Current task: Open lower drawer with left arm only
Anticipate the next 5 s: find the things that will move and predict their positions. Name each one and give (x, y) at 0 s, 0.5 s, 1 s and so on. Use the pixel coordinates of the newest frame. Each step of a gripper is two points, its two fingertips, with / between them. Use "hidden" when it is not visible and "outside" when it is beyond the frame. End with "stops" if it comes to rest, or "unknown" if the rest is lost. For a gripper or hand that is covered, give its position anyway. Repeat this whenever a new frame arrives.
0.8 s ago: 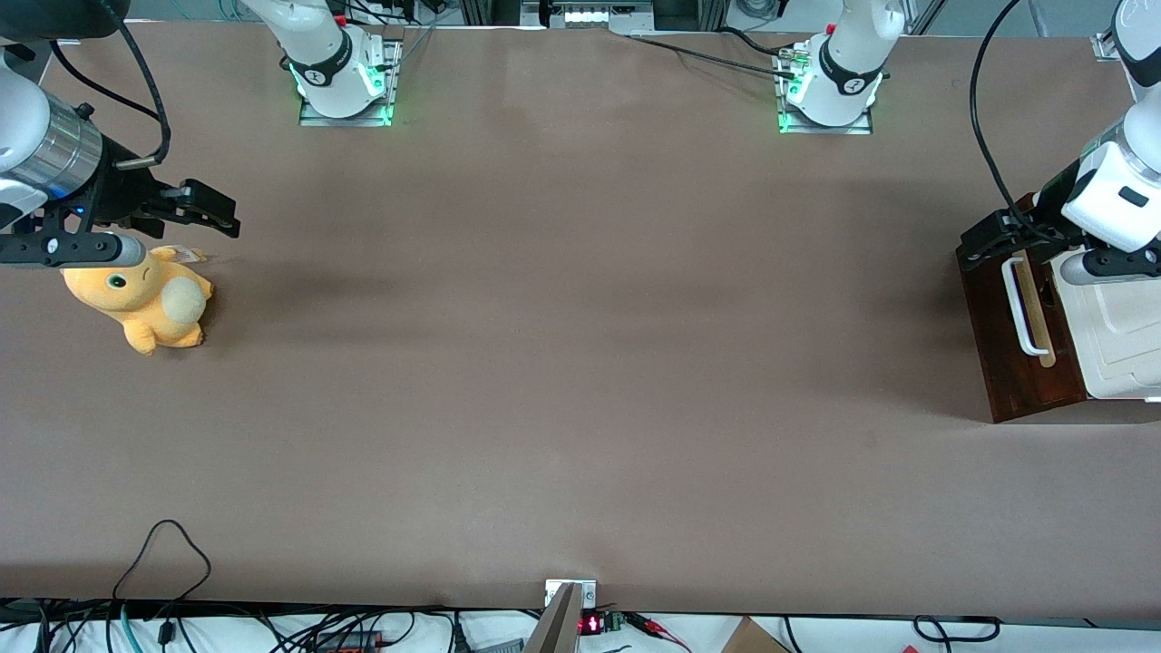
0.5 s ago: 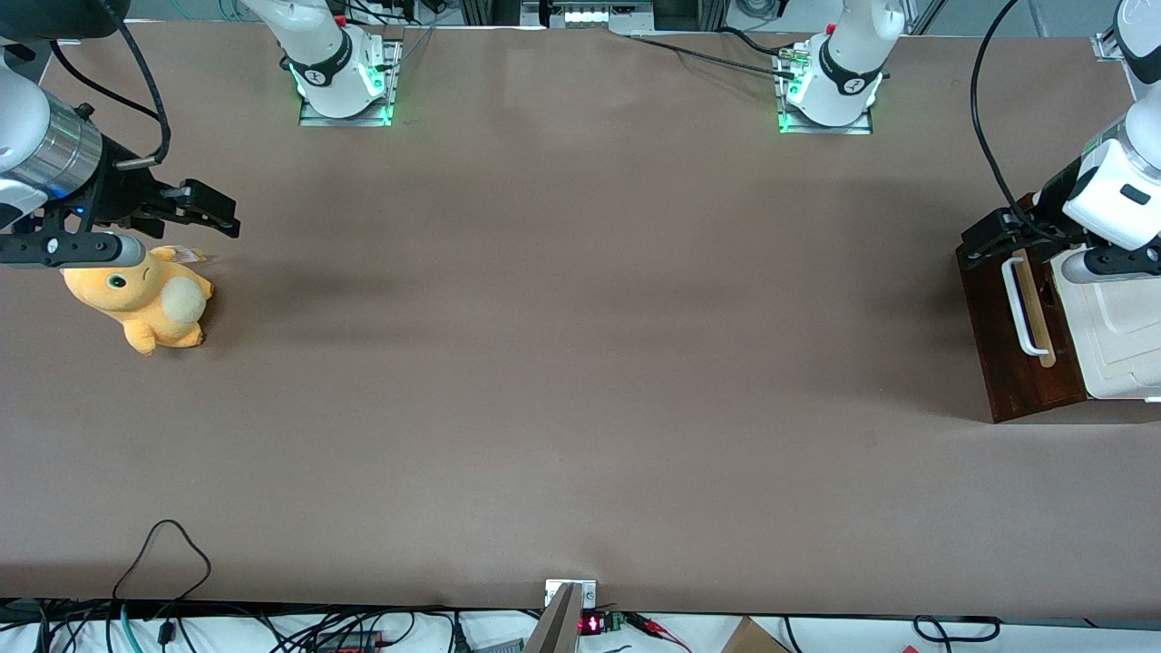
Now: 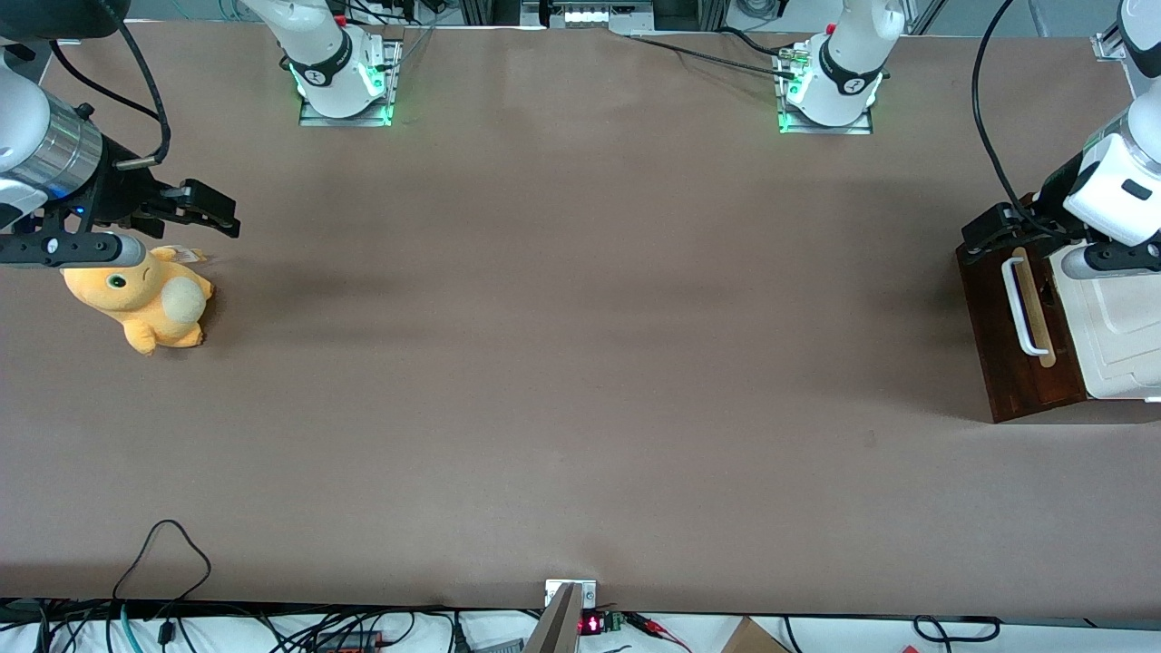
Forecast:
gripper: (965, 257)/(1035, 252) (959, 247)/(1029, 242) (957, 246)/(1027, 244) (963, 252)/(1041, 244) (952, 263)/(1025, 244) (951, 263)/(1010, 243) (957, 278)/(1009, 263) (976, 294)/(1025, 279) (989, 300)/(1034, 286) (999, 300)/(1037, 288) (1007, 301)/(1040, 291)

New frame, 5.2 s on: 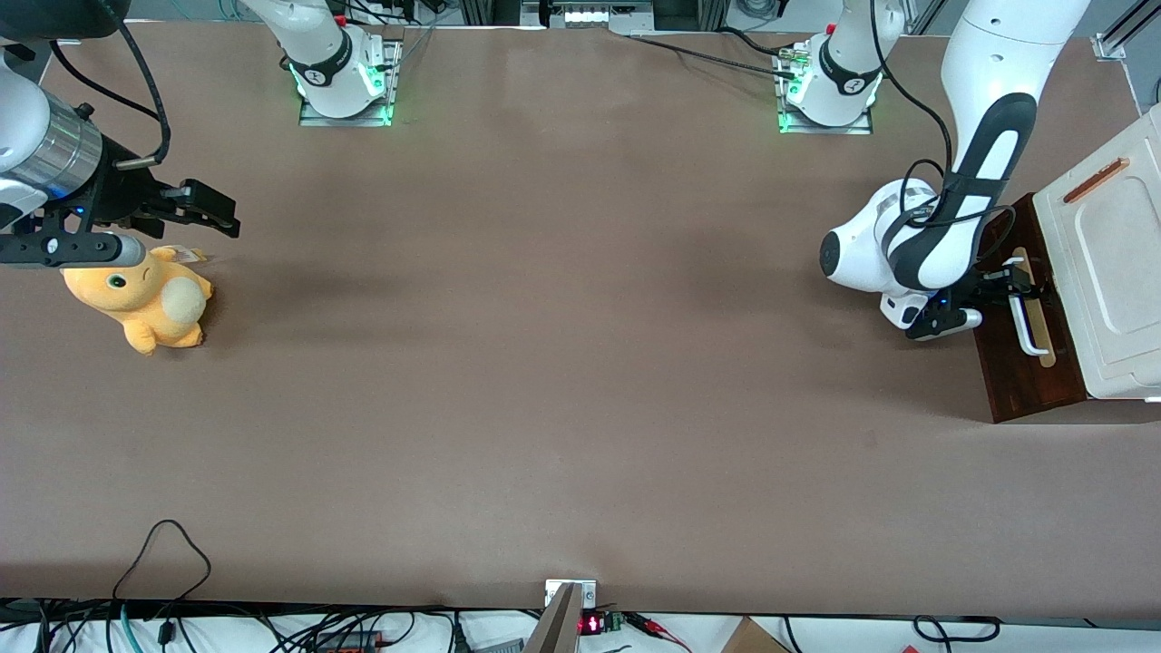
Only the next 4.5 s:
wooden drawer with white handle: (1096, 307) (1096, 307) (1096, 307) (1064, 308) (1024, 307) (993, 307) stops
gripper: (1011, 300)/(1038, 292) (1021, 298)/(1030, 295) (1020, 299)/(1029, 296) (999, 301)/(1008, 298) (943, 302)/(952, 299) (915, 298)/(924, 295) (895, 297)/(931, 283) (875, 289)/(941, 265) (964, 260)/(1038, 249) (998, 246)/(1077, 243)

